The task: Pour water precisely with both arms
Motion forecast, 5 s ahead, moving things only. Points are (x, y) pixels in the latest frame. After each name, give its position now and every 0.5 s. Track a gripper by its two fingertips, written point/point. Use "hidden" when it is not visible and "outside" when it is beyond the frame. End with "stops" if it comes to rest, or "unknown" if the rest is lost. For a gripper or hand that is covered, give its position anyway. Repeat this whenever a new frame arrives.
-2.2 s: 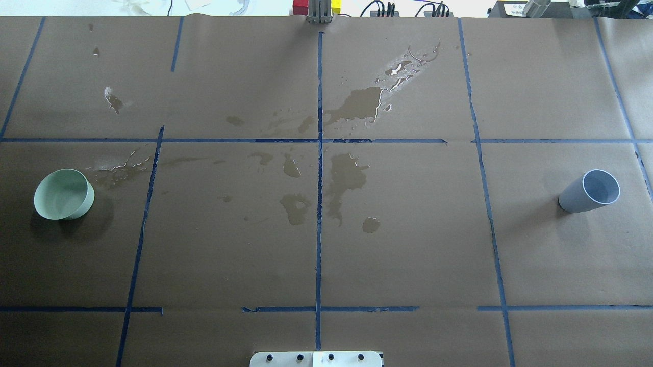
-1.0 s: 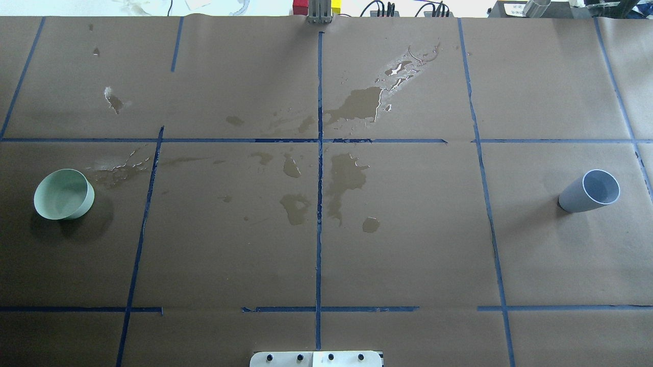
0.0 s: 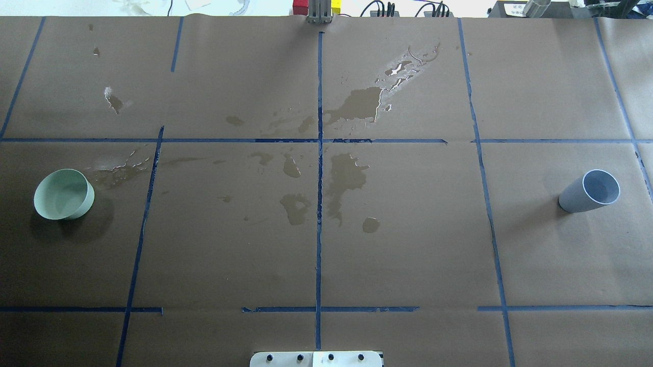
pale green bowl: (64, 195) (64, 195) (64, 195) (64, 195) (64, 195) (64, 195) (68, 194) (126, 171) (233, 179) (286, 192) (322, 203)
robot's left gripper: outside outside (4, 178)/(40, 174) (21, 190)/(56, 186) (30, 195)/(58, 192) (32, 198)/(58, 195) (48, 199)/(52, 198) (104, 179)/(105, 179) (211, 184)/(212, 184) (286, 203)/(287, 203) (298, 206)/(299, 206)

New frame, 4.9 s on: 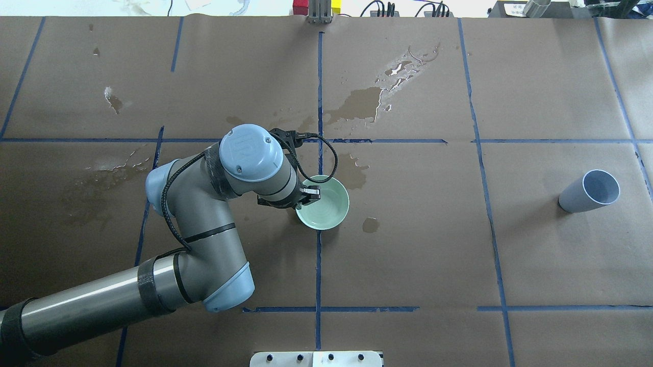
robot's left gripper: (297, 206)/(298, 206) (298, 206)/(299, 206) (296, 209)/(301, 208) (289, 210)/(309, 209) (270, 205)/(309, 202) (260, 205)/(300, 202) stops
robot's right gripper: outside outside outside outside (622, 166)/outside (601, 184)/(632, 180) (604, 208)/(634, 198) (604, 219)/(635, 210) (596, 225)/(626, 216) (584, 222)/(615, 212) (582, 217)/(615, 209)

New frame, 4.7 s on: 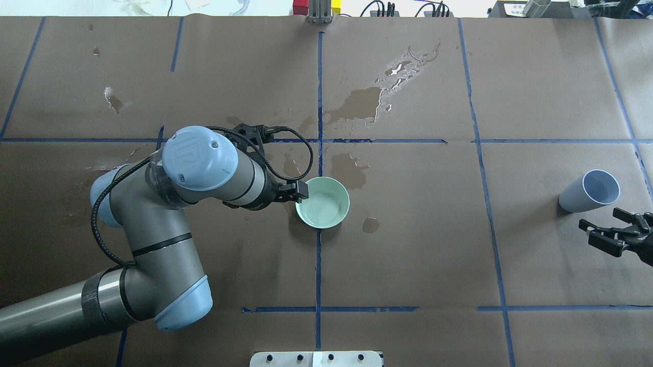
robot's right gripper: (580, 222)/(612, 212) (580, 217)/(615, 208) (580, 211)/(617, 204) (576, 206)/(613, 200) (572, 206)/(609, 200) (572, 208)/(609, 201) (566, 208)/(602, 201) (566, 208)/(602, 200) (568, 204)/(605, 196) (566, 196)/(603, 190) (568, 194)/(605, 188)

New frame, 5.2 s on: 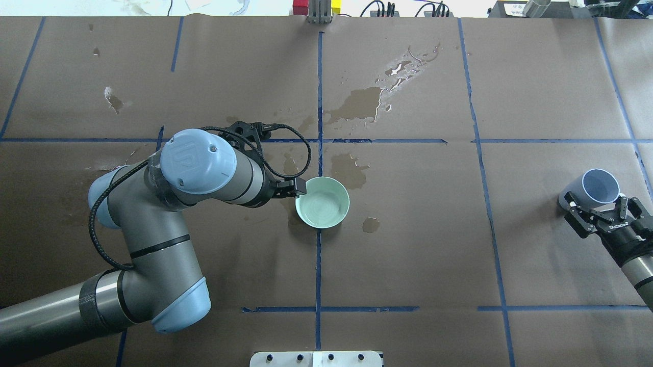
blue-grey cup: (590, 191) (590, 190) (589, 189) (589, 189) (575, 179) (578, 177) (576, 178) (558, 188) (509, 192) (448, 191) (415, 192)
robot's left gripper: (256, 199)/(296, 194) (256, 199)/(295, 194) (256, 199)/(296, 194) (256, 196)/(296, 191) (244, 197)/(285, 192) (236, 196)/(278, 190) (234, 189)/(277, 182) (231, 186)/(275, 178) (229, 187)/(272, 178) (217, 191)/(260, 183) (215, 192)/(258, 184)
robot's right gripper: (567, 193)/(603, 187) (561, 192)/(597, 186) (562, 189)/(593, 184) (562, 189)/(592, 183) (547, 181)/(579, 173) (546, 176)/(578, 168) (550, 179)/(582, 170) (528, 189)/(560, 179) (481, 195)/(513, 183) (424, 192)/(457, 179) (387, 194)/(421, 180)

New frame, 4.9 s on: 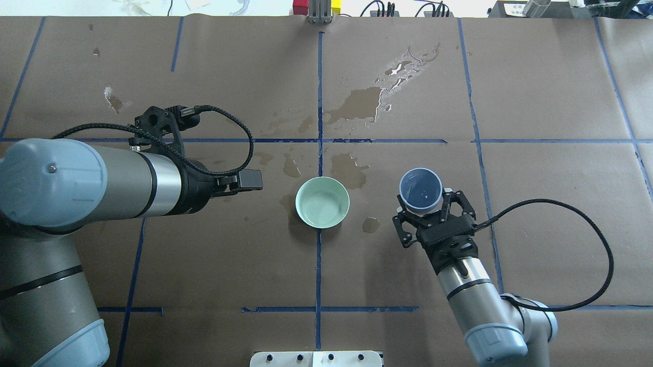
blue-grey cup: (420, 192) (397, 192) (383, 188) (373, 186) (366, 186) (364, 186) (366, 188) (369, 189) (371, 189) (370, 189) (364, 185)
robot's left gripper: (215, 192)/(258, 184) (215, 192)/(258, 184) (215, 192)/(258, 184) (215, 192)/(258, 183) (210, 193)/(253, 185) (206, 194)/(250, 186) (203, 196)/(246, 188) (203, 196)/(246, 188) (203, 196)/(246, 188) (204, 197)/(247, 190) (208, 205)/(251, 196)
robot's right gripper: (398, 193)/(432, 180) (370, 194)/(404, 180) (369, 192)/(401, 177) (359, 190)/(389, 174) (355, 190)/(382, 172) (354, 191)/(380, 172) (357, 193)/(380, 172) (360, 193)/(380, 171) (362, 192)/(380, 170) (361, 193)/(378, 171) (350, 186)/(376, 167)

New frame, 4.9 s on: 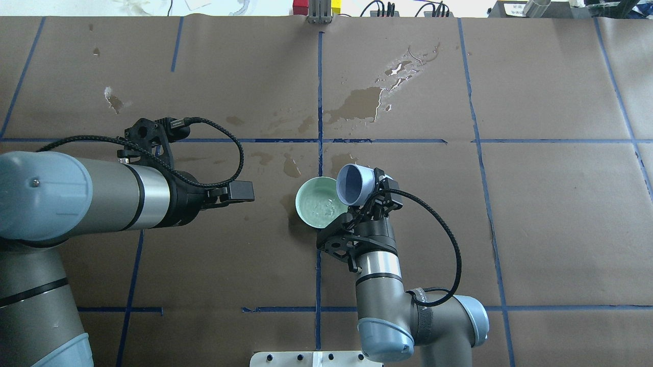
blue-grey cup: (363, 187) (368, 181) (389, 176) (454, 177) (539, 183) (583, 176) (592, 168) (597, 167) (599, 165) (593, 162) (587, 160)
robot's right gripper: (354, 188)/(376, 168) (344, 179)/(377, 165) (364, 177)/(399, 170) (424, 177)/(457, 173) (514, 184)/(547, 181) (557, 179)/(592, 177) (565, 169)/(598, 168) (570, 167)/(603, 167) (574, 165)/(606, 165) (562, 161)/(593, 162) (562, 158)/(593, 159)

